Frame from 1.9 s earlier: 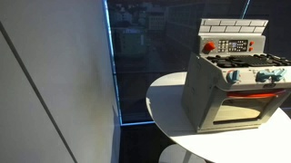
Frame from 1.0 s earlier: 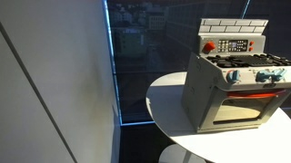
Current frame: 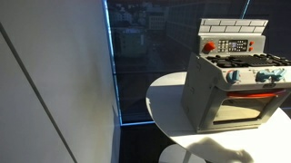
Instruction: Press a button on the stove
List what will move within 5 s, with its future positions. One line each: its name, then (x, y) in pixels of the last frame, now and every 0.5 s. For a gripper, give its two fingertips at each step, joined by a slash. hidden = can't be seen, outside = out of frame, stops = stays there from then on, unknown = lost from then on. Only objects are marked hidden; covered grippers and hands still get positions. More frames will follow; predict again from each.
black robot gripper: outside outside outside outside outside outside (282, 40)/(289, 42) (275, 42)/(289, 44) (266, 43)/(289, 45) (261, 44)/(284, 46) (258, 44)/(282, 46)

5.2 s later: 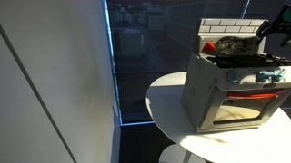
black robot gripper: (257, 44)/(281, 46) (256, 45)/(279, 47) (253, 45)/(276, 47) (252, 45)/(275, 47) (252, 45)/(275, 46) (255, 44)/(279, 45) outside outside outside outside outside

